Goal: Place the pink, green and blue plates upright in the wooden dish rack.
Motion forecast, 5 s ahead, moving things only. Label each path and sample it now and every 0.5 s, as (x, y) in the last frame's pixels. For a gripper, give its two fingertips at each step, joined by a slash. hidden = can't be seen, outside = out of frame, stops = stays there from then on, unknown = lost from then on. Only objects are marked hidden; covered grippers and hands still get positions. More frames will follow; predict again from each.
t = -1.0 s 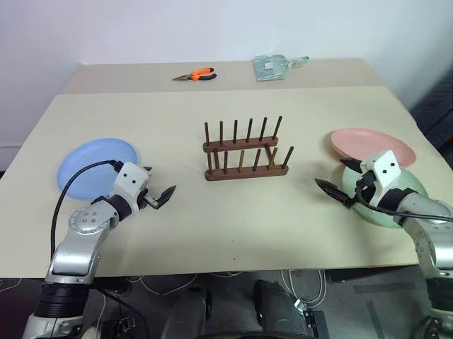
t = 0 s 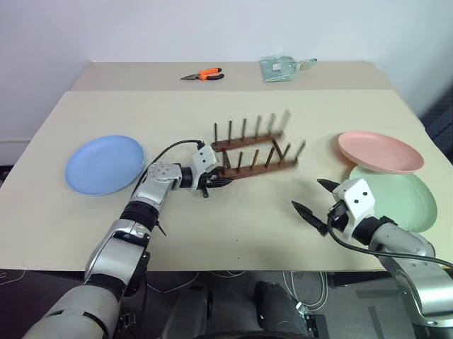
wooden dish rack: (256, 150) (259, 155) (266, 166) (270, 165) (270, 162) (269, 159) stops
pink plate: (381, 152) (381, 152) (381, 152) (381, 148) (381, 130) (381, 112) (379, 69) (334, 116) (319, 137) stops
green plate: (392, 198) (392, 198) (392, 198) (392, 197) (391, 196) (389, 194) (394, 198) (393, 196) (393, 196) (405, 168) (413, 65)
left gripper: (233, 180)/(226, 169) (239, 191)/(231, 180) (243, 206)/(237, 194) (246, 201)/(240, 189) (245, 200)/(239, 189) (245, 200)/(238, 189) (242, 198)/(236, 187) stops
right gripper: (291, 201)/(316, 179) (296, 200)/(315, 185) (297, 199)/(308, 191) (300, 187)/(306, 184) (327, 164)/(333, 160) (354, 141)/(360, 137) (370, 84)/(374, 82) (331, 118)/(335, 117) (382, 147)/(406, 145) (371, 179)/(376, 175) (395, 71)/(400, 69)

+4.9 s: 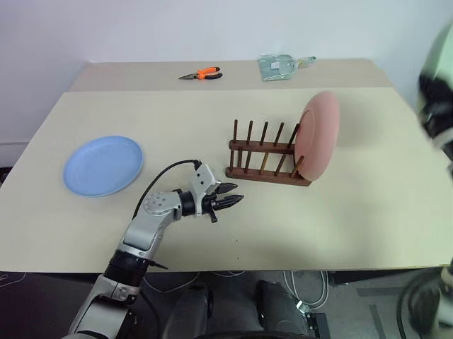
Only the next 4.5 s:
pink plate: (319, 137) (319, 137) (316, 136) (316, 136) (318, 137) (314, 136) (312, 135) (309, 134) stops
green plate: (444, 62) (289, 76) (282, 115) (278, 133) (282, 134) (278, 133) (275, 132) stops
blue plate: (105, 165) (105, 165) (102, 166) (102, 166) (104, 164) (155, 122) (206, 100) (201, 79) (236, 62) (237, 100)
left gripper: (244, 196)/(238, 186) (239, 196)/(232, 185) (241, 191)/(235, 180) (210, 150)/(185, 137) (105, 170)/(99, 172) (120, 121)/(117, 126) (163, 87)/(157, 90) (89, 49)/(84, 57) (191, 184)/(180, 174) (208, 191)/(197, 181)
right gripper: (420, 75)/(426, 72) (292, 54)/(296, 55) (285, 84)/(290, 85) (302, 47)/(344, 30) (228, 135)/(250, 97) (205, 169)/(214, 126) (193, 167)/(193, 143) (189, 130)/(189, 125) (232, 48)/(234, 51) (235, 75)/(238, 77)

